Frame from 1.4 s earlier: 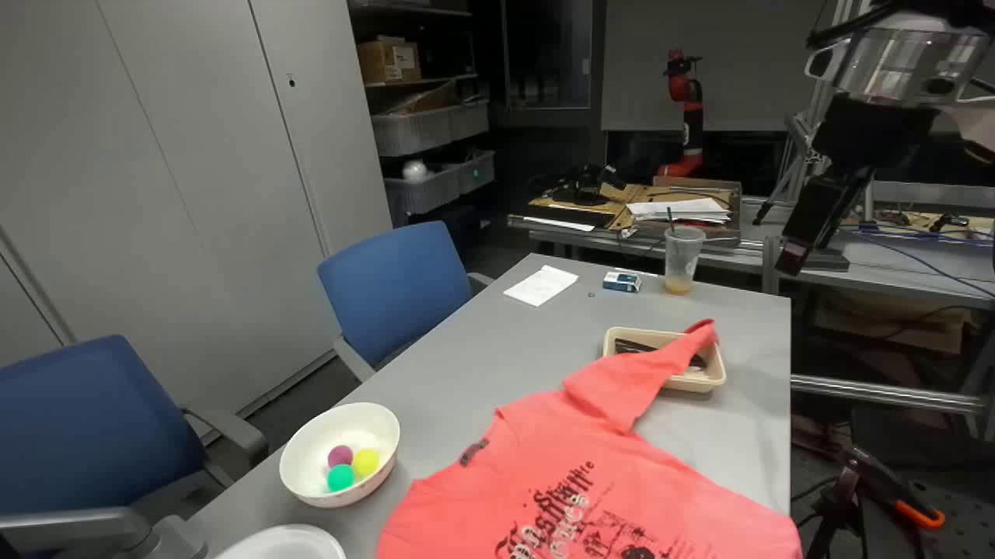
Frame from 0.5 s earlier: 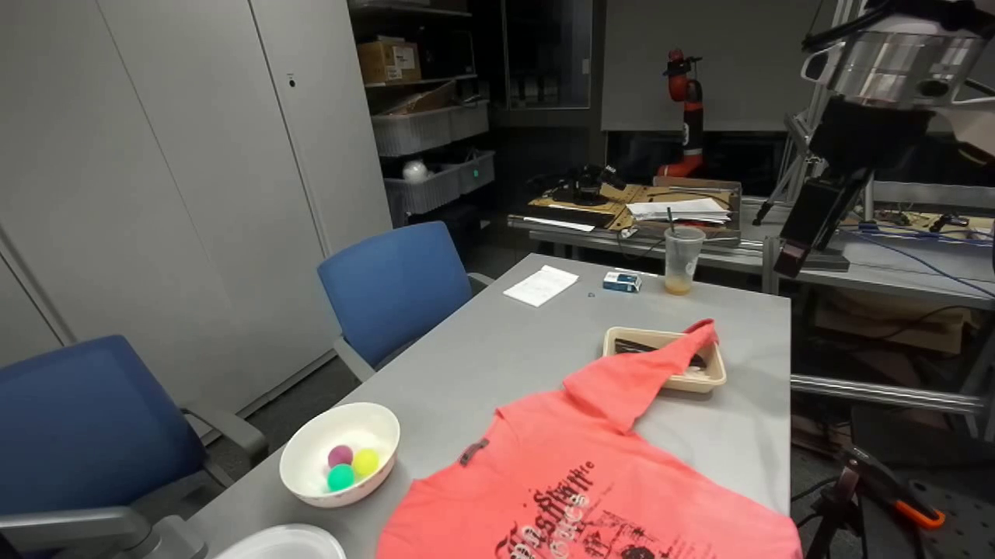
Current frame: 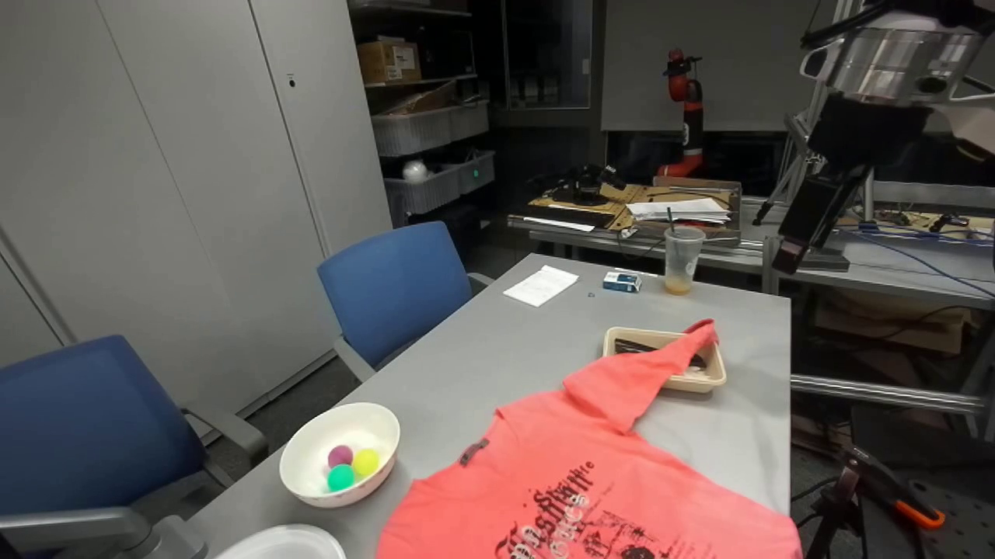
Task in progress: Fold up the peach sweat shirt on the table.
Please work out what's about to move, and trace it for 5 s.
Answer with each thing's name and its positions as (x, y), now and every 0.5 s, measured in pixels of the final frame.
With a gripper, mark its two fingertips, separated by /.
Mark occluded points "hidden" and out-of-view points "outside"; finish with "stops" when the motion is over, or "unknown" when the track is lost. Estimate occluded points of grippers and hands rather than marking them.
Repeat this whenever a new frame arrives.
gripper: (812, 242)/(785, 267) (789, 245)/(764, 273) (745, 261)/(718, 293) (740, 269)/(715, 304) (697, 333)/(677, 381) (642, 397)/(616, 445) (639, 407)/(613, 455) (608, 424)/(581, 472) (594, 453)/(569, 503) (581, 469)/(556, 518) (584, 491)/(559, 540)

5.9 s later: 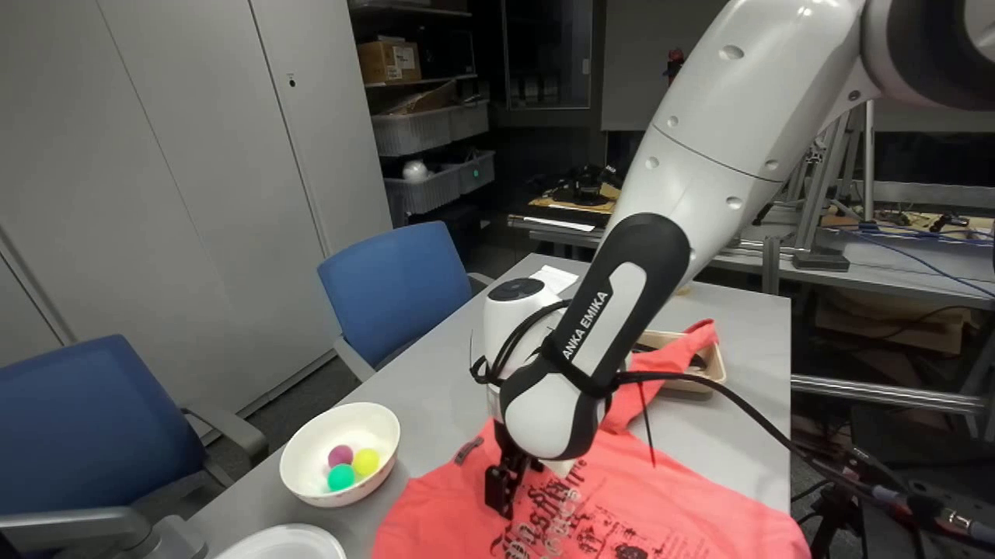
peach sweatshirt: (572, 508) (571, 506) (571, 506) (570, 506) (569, 503) (562, 499) (550, 492) (547, 490) (551, 493) (557, 498) (558, 500)
gripper: (538, 472)/(509, 514) (539, 470)/(510, 513) (569, 472)/(544, 524) (596, 493)/(567, 546) (595, 494)/(564, 543) (574, 488)/(540, 533) (541, 469)/(506, 509) (544, 471)/(509, 509) (552, 474)/(517, 514) (571, 487)/(535, 530) (562, 472)/(526, 518)

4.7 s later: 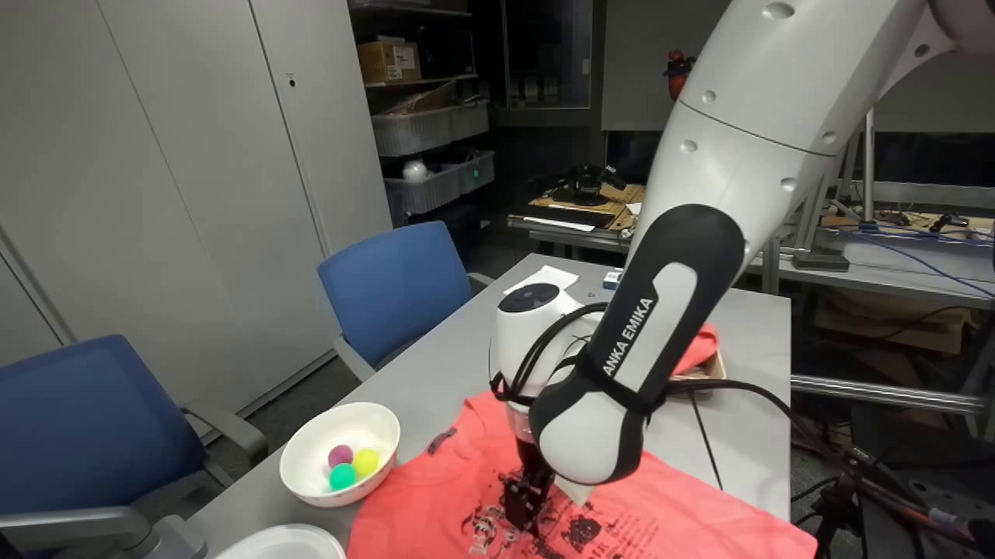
gripper: (570, 486)/(534, 530) (558, 453)/(520, 497) (579, 397)/(535, 425) (598, 391)/(553, 417) (596, 390)/(543, 404) (631, 366)/(578, 369) (672, 343)/(620, 342) (704, 345)/(652, 342) (704, 352)/(656, 344) stops

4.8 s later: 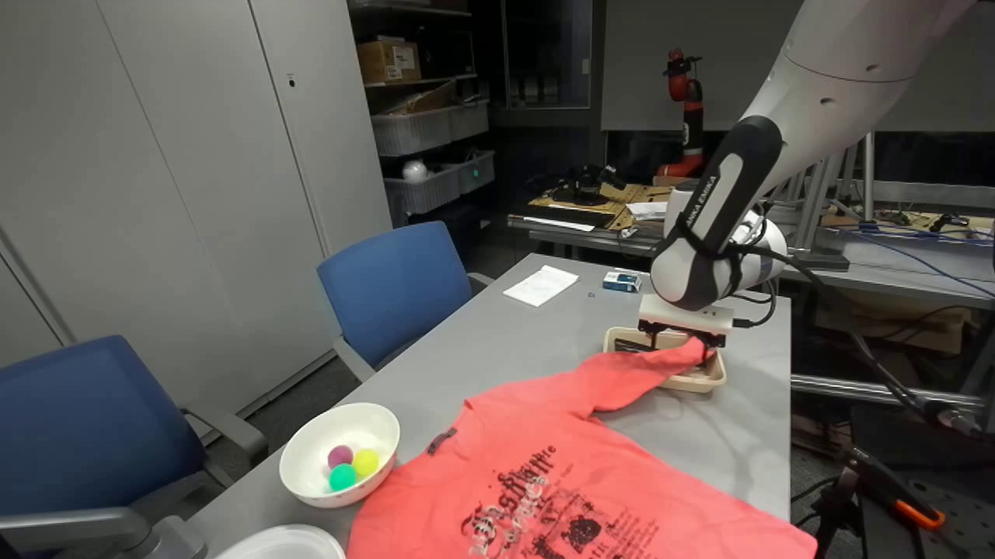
gripper: (703, 357)/(657, 347) (702, 360)/(655, 350) (699, 356)/(652, 346) (698, 350)/(654, 337) (713, 354)/(673, 340) (698, 353)/(683, 348) (667, 324)/(666, 323) (635, 322)/(633, 321) (589, 343)/(588, 343) (554, 382)/(552, 382) (528, 423)/(525, 422)

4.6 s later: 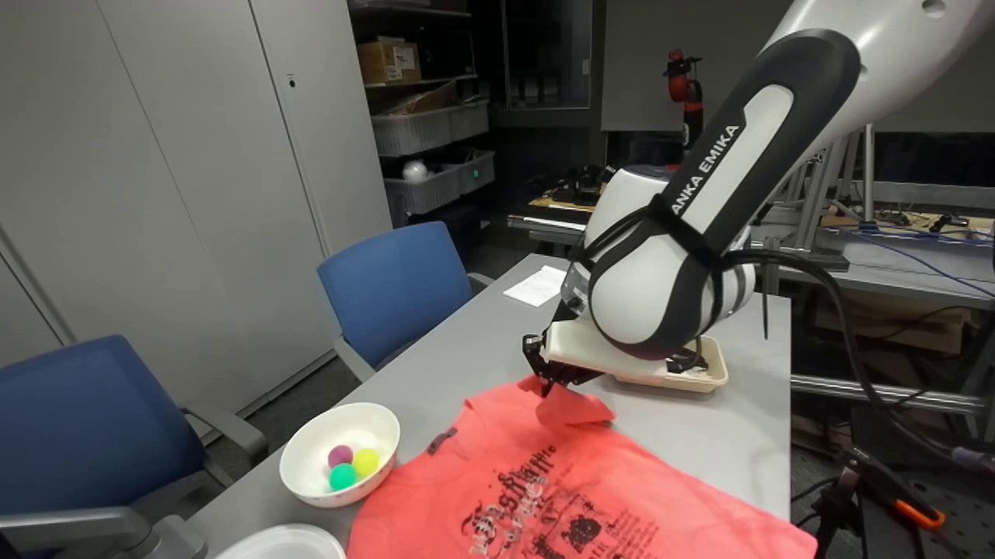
gripper: (549, 393)/(547, 392) (522, 427)/(520, 427) (508, 435)/(506, 435) (520, 448)/(506, 445) (568, 458)/(517, 448) (588, 451)/(526, 440) (587, 454)/(524, 446) (558, 498)/(489, 522) (564, 538)/outside outside outside

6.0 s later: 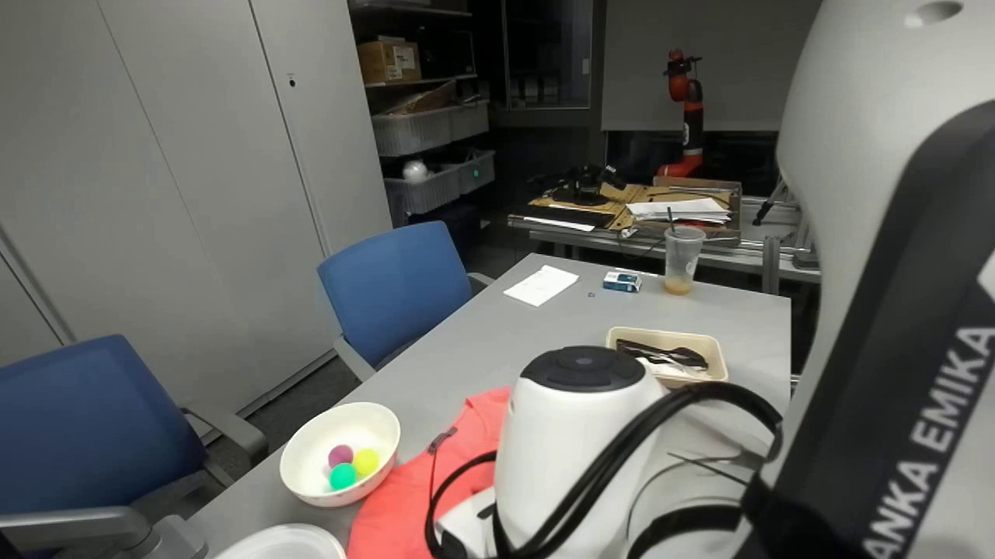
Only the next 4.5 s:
gripper: outside outside outside outside outside outside outside (394, 403)/(393, 404) (496, 341)/(495, 342) (545, 364)/(531, 383)

